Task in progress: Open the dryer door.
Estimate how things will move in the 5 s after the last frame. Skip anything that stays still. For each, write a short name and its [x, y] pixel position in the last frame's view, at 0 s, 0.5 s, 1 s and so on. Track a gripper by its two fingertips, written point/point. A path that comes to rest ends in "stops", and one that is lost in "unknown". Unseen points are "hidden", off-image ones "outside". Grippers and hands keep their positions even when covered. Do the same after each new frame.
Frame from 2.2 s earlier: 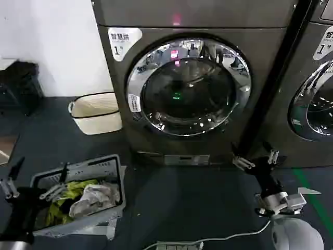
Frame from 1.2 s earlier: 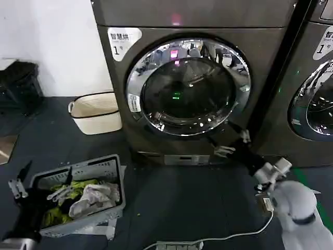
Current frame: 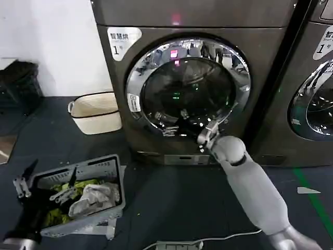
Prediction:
round chrome-rimmed glass dryer door: [188, 87] [188, 87] [188, 87] [188, 87] [187, 89] [186, 93] [187, 97] [187, 101] [188, 105] [191, 108] [194, 111]
left gripper: [37, 159]/[76, 167] [36, 161]/[75, 168] [38, 161]/[76, 168] [38, 160]/[77, 168] [38, 159]/[77, 167] [32, 151]/[73, 159] [40, 140]/[77, 148] [48, 129]/[82, 137] [56, 118]/[86, 126] [79, 115]/[105, 125] [103, 112]/[125, 124]
right gripper: [153, 126]/[171, 104] [141, 120]/[159, 102] [135, 118]/[151, 101] [130, 120]/[145, 103] [125, 128]/[140, 106] [122, 135]/[137, 108] [133, 146]/[142, 117] [144, 156]/[146, 126] [155, 167]/[151, 135] [163, 175]/[159, 143] [171, 183]/[167, 150]

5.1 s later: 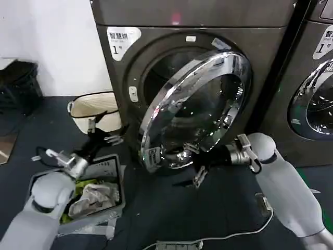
round chrome-rimmed glass dryer door: [194, 112] [196, 114] [199, 117] [207, 124] [220, 132] [237, 139] [259, 145] [279, 148] [295, 147] [302, 143] [306, 140]
left gripper: [107, 111]/[129, 124] [126, 116]/[146, 137] [143, 123]/[161, 150] [157, 132]/[174, 163] [172, 142]/[189, 170] [191, 147]/[207, 175] [211, 154]/[226, 183] [235, 156]/[247, 190] [261, 150]/[273, 184] [273, 142]/[285, 173] [273, 135]/[286, 164]
right gripper: [173, 185]/[169, 152] [195, 183]/[194, 150] [217, 181]/[221, 149] [244, 175]/[255, 147] [287, 171]/[295, 145] outside outside outside outside outside outside

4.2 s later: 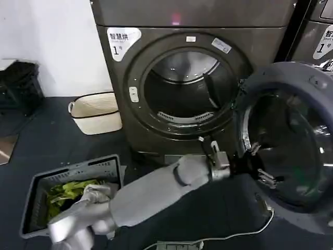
round chrome-rimmed glass dryer door: [300, 145] [304, 142] [307, 138] [307, 135] stops
left gripper: [272, 146]/[285, 179] [273, 139]/[286, 169] [274, 132]/[286, 160] [271, 128]/[282, 154] [271, 127]/[284, 152] [283, 126]/[300, 154] [272, 125]/[289, 154] [230, 131]/[245, 164] [174, 144]/[178, 173] [134, 158]/[139, 188] [106, 169]/[109, 199]

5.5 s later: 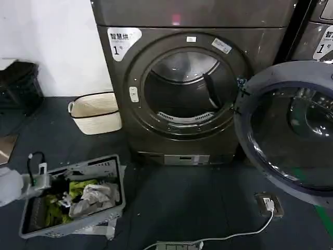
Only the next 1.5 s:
left gripper: [86, 177]/[85, 207] [73, 181]/[68, 212] [67, 182]/[62, 212] [62, 182]/[57, 213]

